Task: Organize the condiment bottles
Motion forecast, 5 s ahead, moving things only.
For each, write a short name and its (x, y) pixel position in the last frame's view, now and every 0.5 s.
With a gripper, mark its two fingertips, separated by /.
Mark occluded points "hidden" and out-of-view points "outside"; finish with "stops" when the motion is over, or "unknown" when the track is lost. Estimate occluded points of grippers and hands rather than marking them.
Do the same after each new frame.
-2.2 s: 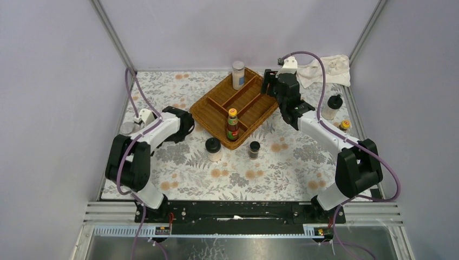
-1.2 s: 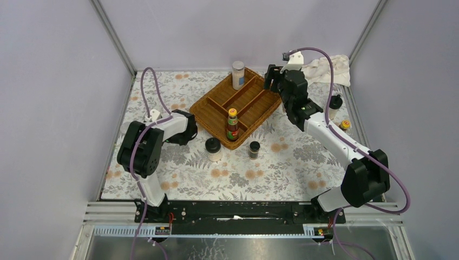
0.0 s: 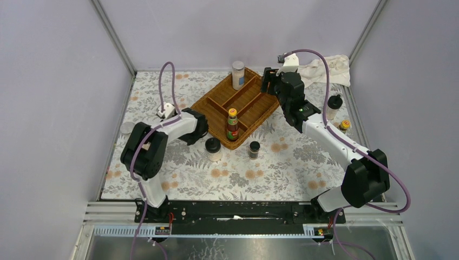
white jar with blue label: (133, 134) (133, 134) hidden (133, 134) (133, 134) (133, 134) (133, 134) (134, 134) (138, 129) (155, 111) (172, 99)
robot's left gripper: (147, 132)/(161, 117) (150, 136)/(168, 122) (137, 131)/(154, 117) (126, 137)/(141, 121) (124, 139)/(138, 123) (124, 139)/(137, 123) (125, 135)/(133, 124) (125, 135)/(133, 124) (129, 133)/(136, 122) (144, 108)/(154, 99) (164, 94)/(177, 89)

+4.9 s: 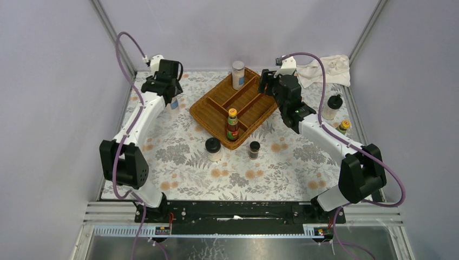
white jar with blue label: (171, 101) (183, 90) (200, 81) (213, 79) (219, 80) (219, 85) (220, 85) (222, 88) stops
robot's left gripper: (162, 95)/(174, 90) (176, 84)/(189, 81) (193, 74)/(206, 74) (206, 69)/(218, 70) (211, 67)/(223, 69) (212, 75)/(223, 77) (213, 75)/(224, 76) (215, 81)/(226, 82) stops

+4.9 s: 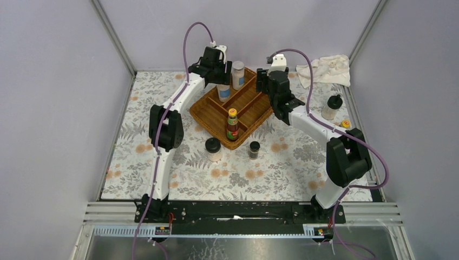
robot's left gripper: (215, 79)/(229, 81) (215, 77)/(230, 79) (216, 55)/(233, 57) (238, 62)/(255, 66) (251, 72)/(267, 76) (262, 77)/(278, 81) (271, 72)/(287, 79) (273, 75)/(286, 83) (271, 79)/(284, 89) stops
robot's right gripper: (259, 79)/(275, 78) (259, 74)/(275, 73) (267, 65)/(287, 65) (300, 75)/(322, 80) (321, 95)/(343, 104) (330, 99)/(351, 110) (325, 96)/(343, 106) (331, 90)/(347, 102) (328, 90)/(342, 102) stops

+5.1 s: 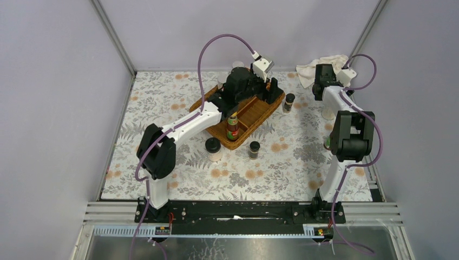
robot's right gripper: (329, 92)/(341, 104) (329, 92)/(341, 105) (331, 91)/(343, 103) (331, 96)/(343, 108) (331, 96)/(342, 109) (329, 99)/(340, 111) (332, 103)/(337, 108) (331, 101)/(338, 109) (329, 100)/(340, 112) stops

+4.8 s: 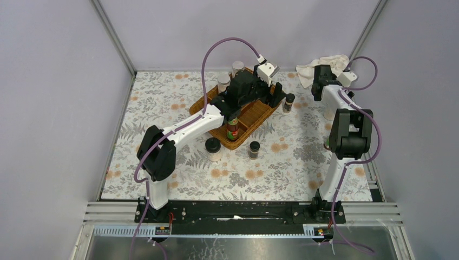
white bottle with black spout cap: (332, 107) (332, 107) (332, 107) (332, 106) (330, 103) hidden (307, 70) (288, 68) (265, 71) (257, 77) (256, 82)
robot's left gripper: (273, 82)/(287, 94) (273, 83)/(287, 94) (273, 83)/(287, 95) (273, 83)/(287, 95) (274, 83)/(288, 95) (269, 81)/(284, 92) (227, 51)/(243, 55) (203, 43)/(218, 43) (200, 45)/(215, 44) stops
robot's right gripper: (331, 95)/(342, 108) (331, 98)/(341, 109) (332, 99)/(340, 108) (332, 99)/(340, 107) (328, 91)/(338, 100) (324, 83)/(335, 91) (314, 58)/(327, 65) (282, 52)/(295, 55) (260, 62)/(273, 62) (251, 68)/(264, 67) (251, 74)/(263, 72)

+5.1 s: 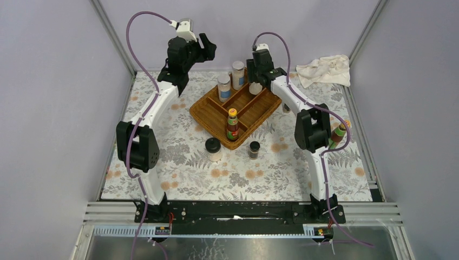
robot's left gripper: (200, 45)/(214, 44) (201, 47)/(216, 46) (202, 49)/(216, 48) (202, 50)/(217, 48) (202, 50)/(217, 48) (202, 50)/(217, 48) (199, 50)/(215, 47) (196, 58)/(211, 52) stops
robot's right gripper: (250, 76)/(263, 75) (249, 81)/(261, 79) (248, 81)/(260, 79) (247, 83)/(261, 81) (246, 87)/(262, 84) (245, 82)/(261, 79) (248, 69)/(266, 66) (244, 91)/(263, 84) (238, 119)/(254, 107) (223, 150)/(235, 135) (215, 161)/(225, 143)

